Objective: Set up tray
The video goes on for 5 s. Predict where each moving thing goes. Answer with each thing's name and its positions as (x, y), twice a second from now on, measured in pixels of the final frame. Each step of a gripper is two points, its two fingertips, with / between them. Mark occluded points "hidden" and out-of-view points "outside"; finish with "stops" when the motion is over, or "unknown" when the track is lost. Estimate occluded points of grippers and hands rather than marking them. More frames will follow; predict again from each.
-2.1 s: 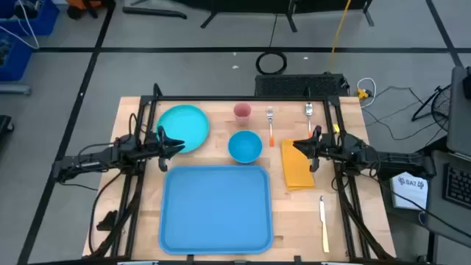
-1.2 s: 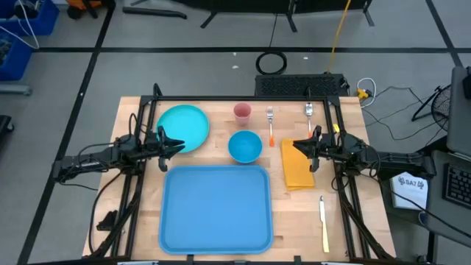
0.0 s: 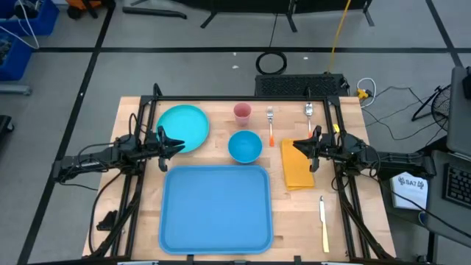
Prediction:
robot's right gripper: (293, 144)/(293, 143) (293, 144)/(293, 143) (293, 144)/(293, 143) (293, 144)/(293, 143) (294, 143)/(294, 141) (296, 138)/(297, 136) (281, 103)/(282, 102) (264, 88)/(265, 87) (255, 103)/(256, 102) (250, 105)/(255, 101) (247, 110)/(251, 106)

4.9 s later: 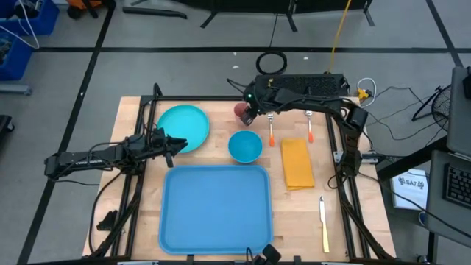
pink cup: (242, 113) (242, 114) (235, 119) (223, 130) (210, 142) (210, 142) (210, 142) (210, 142) (210, 142) (208, 144) (197, 154)
robot's left gripper: (187, 140)/(188, 143) (187, 140)/(188, 144) (187, 138)/(187, 141) (183, 134)/(185, 136) (201, 143)/(203, 144) (198, 139)/(201, 141) (196, 138)/(199, 140) (201, 136)/(204, 138) stops
robot's right gripper: (247, 110)/(252, 106) (246, 109)/(249, 106) (235, 108)/(235, 108) (220, 124)/(220, 124) (212, 131)/(212, 131) stops

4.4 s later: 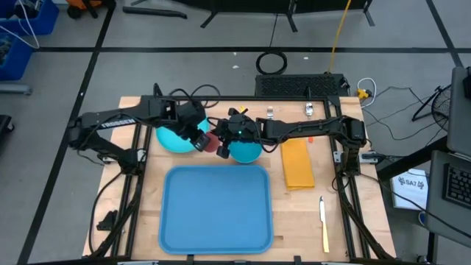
pink cup: (210, 142) (199, 152) (189, 162) (180, 171) (177, 178) (170, 179) stops
robot's left gripper: (200, 136)/(203, 138) (201, 137)/(201, 138) (191, 142)/(191, 143) (171, 163)/(172, 163) (171, 171)/(171, 171) (162, 172)/(162, 172) (164, 171)/(164, 171) (162, 173)/(165, 175) (159, 156)/(163, 158) (158, 137)/(161, 137) (150, 135)/(153, 135)
robot's right gripper: (211, 131)/(211, 131) (210, 133)/(210, 133) (213, 138)/(213, 135) (231, 129)/(232, 126) (256, 127)/(257, 125) (268, 126)/(269, 123) stops

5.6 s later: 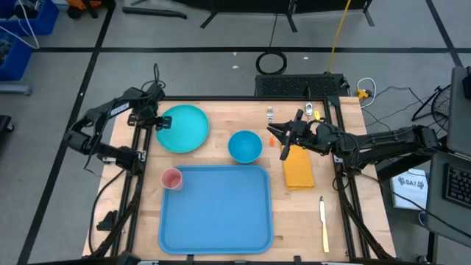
turquoise plate: (183, 128) (178, 125) (184, 131) (190, 127) (193, 127) (199, 156) (210, 199) (208, 216) (205, 222) (205, 222) (209, 218)
robot's left gripper: (149, 131)/(157, 131) (154, 136)/(161, 136) (160, 134)/(161, 134) (163, 124)/(163, 124) (167, 120)/(167, 120) (179, 142)/(179, 142) (193, 180)/(194, 180) (190, 193)/(190, 194) (187, 200)/(187, 200) (185, 198)/(185, 199) (184, 197)/(187, 200)

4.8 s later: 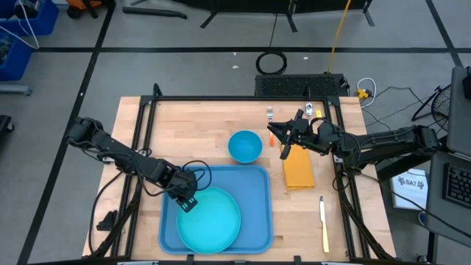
robot's left gripper: (184, 197)/(187, 200) (196, 201)/(198, 204) (203, 207)/(205, 211) (217, 211)/(217, 211) (217, 212)/(217, 212) (213, 214)/(213, 214) (210, 217)/(210, 217) (205, 217)/(205, 217) (206, 214)/(206, 215) (212, 174)/(213, 178) (198, 146)/(199, 148)

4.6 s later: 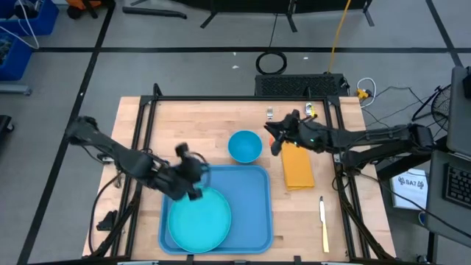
blue bowl: (245, 146) (245, 146) (245, 146) (245, 146) (245, 146) (246, 149) (238, 161) (224, 185) (210, 212) (208, 218) (209, 219)
robot's left gripper: (209, 163)/(210, 166) (196, 145)/(198, 148) (197, 143)/(198, 146) (197, 143)/(198, 146) (196, 143)/(197, 146) (196, 143)/(197, 146) (196, 143)/(197, 147) (197, 138)/(198, 141) stops
robot's right gripper: (264, 125)/(265, 123) (266, 129)/(267, 127) (260, 138)/(264, 134) (258, 137)/(262, 133) (257, 142)/(261, 137) (255, 140)/(255, 139) (240, 143)/(241, 143) (225, 176)/(225, 176) (205, 195)/(205, 195) (202, 201)/(202, 201) (203, 202)/(203, 201)

